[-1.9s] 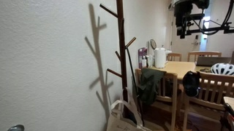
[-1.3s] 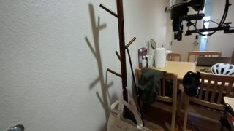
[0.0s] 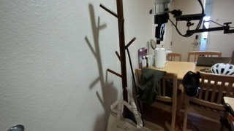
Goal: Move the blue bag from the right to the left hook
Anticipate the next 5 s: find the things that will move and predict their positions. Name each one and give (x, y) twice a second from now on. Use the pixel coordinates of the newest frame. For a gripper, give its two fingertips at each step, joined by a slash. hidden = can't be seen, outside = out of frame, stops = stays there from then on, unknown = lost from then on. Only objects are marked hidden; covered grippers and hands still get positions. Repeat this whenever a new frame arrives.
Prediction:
gripper: (161, 41)/(158, 44) (149, 45)/(144, 47) (140, 52)/(135, 55) (139, 53)/(133, 57) (135, 55)/(130, 59) (133, 58)/(130, 60) (132, 61)/(131, 61) (131, 61)/(131, 61) (133, 58)/(132, 59) (134, 56)/(131, 59) (136, 56)/(131, 61)

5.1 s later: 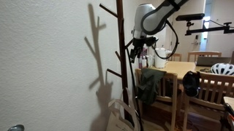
blue shoulder bag: (129, 120) (130, 119) (130, 119) (130, 119) (132, 118) (134, 117) (140, 114) (143, 108) (151, 109) hidden hidden
gripper: (138, 58)/(133, 62) (138, 58)/(133, 63) (134, 55)/(129, 61) (130, 56)/(127, 60) (130, 58)/(129, 59) (133, 56)/(132, 56) (140, 45)/(139, 45) (147, 39)/(147, 39) (153, 36)/(152, 36) (153, 45)/(153, 46) (154, 57)/(154, 58)

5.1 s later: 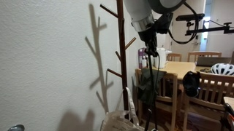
blue shoulder bag: hidden (159, 130) (176, 126) (156, 127) (140, 122) (148, 119) (143, 114) (131, 108) (141, 110) (139, 115) (135, 118)
gripper: (155, 56)/(155, 57) (161, 40)/(162, 41) (166, 26)/(166, 26) (159, 27)/(159, 27) (144, 25)/(145, 25) (139, 20)/(139, 20) (131, 9)/(131, 9) (130, 13)/(131, 13) (132, 22)/(132, 22) (139, 31)/(140, 32) (147, 24)/(150, 29)

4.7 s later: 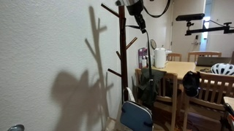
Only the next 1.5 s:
blue shoulder bag: (136, 117) (134, 118) (133, 119) (132, 119)
gripper: (142, 29)/(144, 32) (147, 24)/(152, 29) (154, 29)/(163, 32) (154, 34)/(158, 40)

